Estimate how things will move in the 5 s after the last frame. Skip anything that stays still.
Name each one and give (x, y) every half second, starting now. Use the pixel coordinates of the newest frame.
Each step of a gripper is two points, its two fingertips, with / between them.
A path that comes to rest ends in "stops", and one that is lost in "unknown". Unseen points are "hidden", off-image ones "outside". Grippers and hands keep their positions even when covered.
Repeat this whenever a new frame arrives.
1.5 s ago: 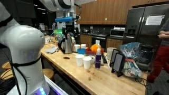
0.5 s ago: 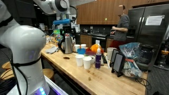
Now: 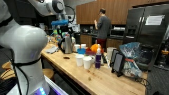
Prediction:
gripper: (71, 38)/(63, 39) (66, 35)/(58, 36) (63, 37)/(55, 39) (67, 40)/(60, 43) (67, 40)/(59, 43) (63, 39)/(56, 42) (57, 40)/(51, 43) (55, 40)/(51, 44) stops

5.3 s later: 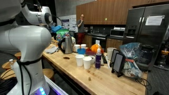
gripper: (55, 40)/(51, 44) (55, 40)/(51, 44) (57, 41)/(53, 45) (58, 40)/(54, 45) (59, 39)/(56, 44) (60, 41)/(57, 46) (60, 41)/(57, 46) (59, 41)/(56, 46) (59, 40)/(57, 46) stops

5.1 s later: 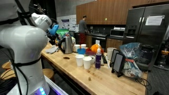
gripper: (60, 40)/(58, 45) (60, 41)/(58, 46) (60, 41)/(58, 46) (60, 41)/(58, 46) (60, 41)/(58, 46) (60, 41)/(58, 46) (61, 41)/(59, 46) (61, 40)/(58, 46) (60, 39)/(57, 45) (62, 36)/(60, 41) (64, 35)/(62, 40)

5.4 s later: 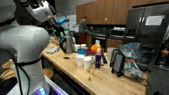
gripper: (65, 36)/(62, 40) (64, 33)/(62, 36) (62, 31)/(61, 34) (62, 31)/(61, 34) (62, 30)/(60, 33) (62, 30)/(61, 35) (63, 29)/(62, 34) (65, 28)/(64, 33) (64, 29)/(63, 34) (64, 26)/(63, 31) (67, 27)/(65, 31)

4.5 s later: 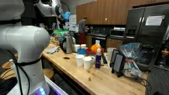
gripper: (65, 26)/(63, 30) (67, 27)/(66, 31) (68, 29)/(67, 33) (68, 31)/(67, 35) (68, 32)/(67, 36) (68, 32)/(67, 36) (69, 32)/(67, 36) stops

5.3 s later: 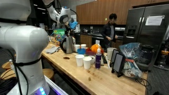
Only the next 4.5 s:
gripper: (70, 32)/(67, 36) (70, 32)/(67, 36) (70, 32)/(67, 36) (70, 32)/(67, 36) (69, 30)/(66, 34) (67, 26)/(65, 30) (66, 23)/(64, 27) (66, 22)/(63, 27) (67, 24)/(64, 28) (68, 31)/(64, 34)

